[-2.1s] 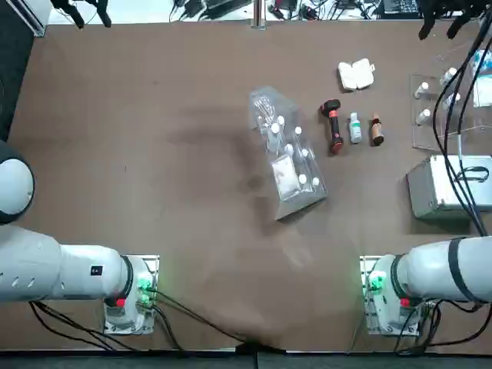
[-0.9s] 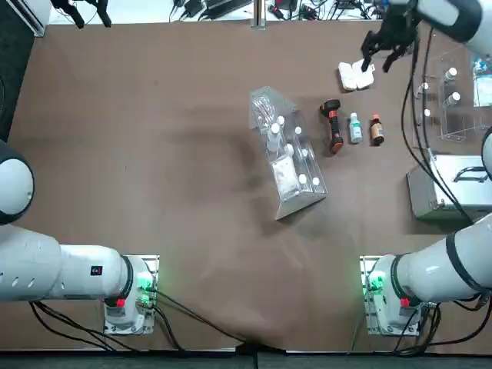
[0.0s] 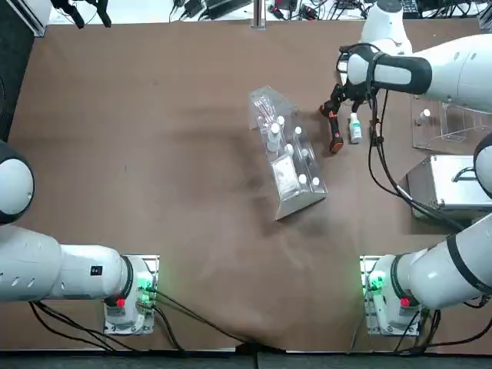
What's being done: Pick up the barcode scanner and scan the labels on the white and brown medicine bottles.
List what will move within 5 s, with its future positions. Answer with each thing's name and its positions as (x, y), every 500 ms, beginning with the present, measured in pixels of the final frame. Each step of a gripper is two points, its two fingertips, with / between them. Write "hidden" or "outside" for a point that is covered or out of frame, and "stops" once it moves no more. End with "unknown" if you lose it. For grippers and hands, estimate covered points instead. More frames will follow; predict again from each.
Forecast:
black and red barcode scanner: (333, 125) (333, 125) (333, 125) (333, 125) (333, 125) (333, 125) (334, 124) (335, 122) (337, 110) (345, 103) (355, 102)
right gripper: (334, 112)/(354, 112) (331, 117)/(351, 118) (327, 125)/(346, 126) (327, 128)/(346, 129) (327, 130)/(346, 132) (328, 131)/(345, 132) (330, 131)/(343, 133) (331, 129)/(342, 130) (332, 118)/(344, 119) (340, 111)/(352, 111) (350, 109)/(363, 109)

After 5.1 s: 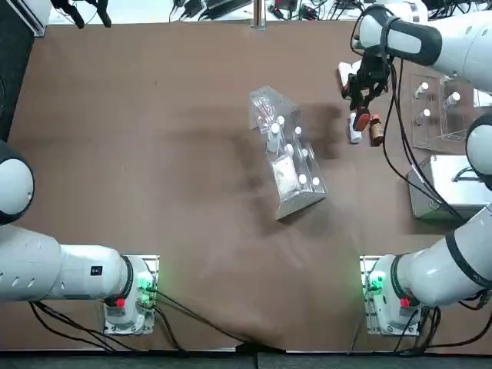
black and red barcode scanner: (357, 101) (362, 110) (368, 121) (371, 129) (373, 129) (380, 126) (392, 124) (396, 125) (386, 120) (376, 114) (365, 110)
right gripper: (352, 109)/(364, 109) (357, 117)/(370, 116) (363, 128)/(375, 127) (365, 136)/(377, 134) (367, 137)/(380, 135) (376, 134)/(388, 131) (388, 131)/(401, 129) (393, 133)/(404, 130) (382, 127)/(394, 124) (372, 120)/(384, 117) (360, 117)/(372, 114)

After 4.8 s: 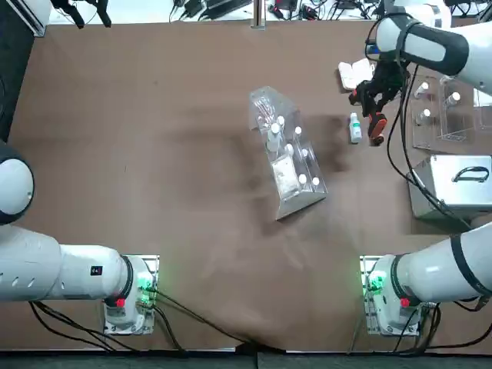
black and red barcode scanner: (370, 110) (355, 112) (340, 113) (332, 115) (329, 119) stops
right gripper: (365, 116)/(377, 113) (350, 119)/(362, 117) (335, 122)/(346, 122) (326, 123)/(337, 124) (324, 126)/(335, 127) (322, 128)/(336, 129) (324, 120)/(343, 121) (341, 95)/(362, 94) (358, 70)/(380, 69) (385, 44)/(411, 43) (406, 18)/(434, 18)

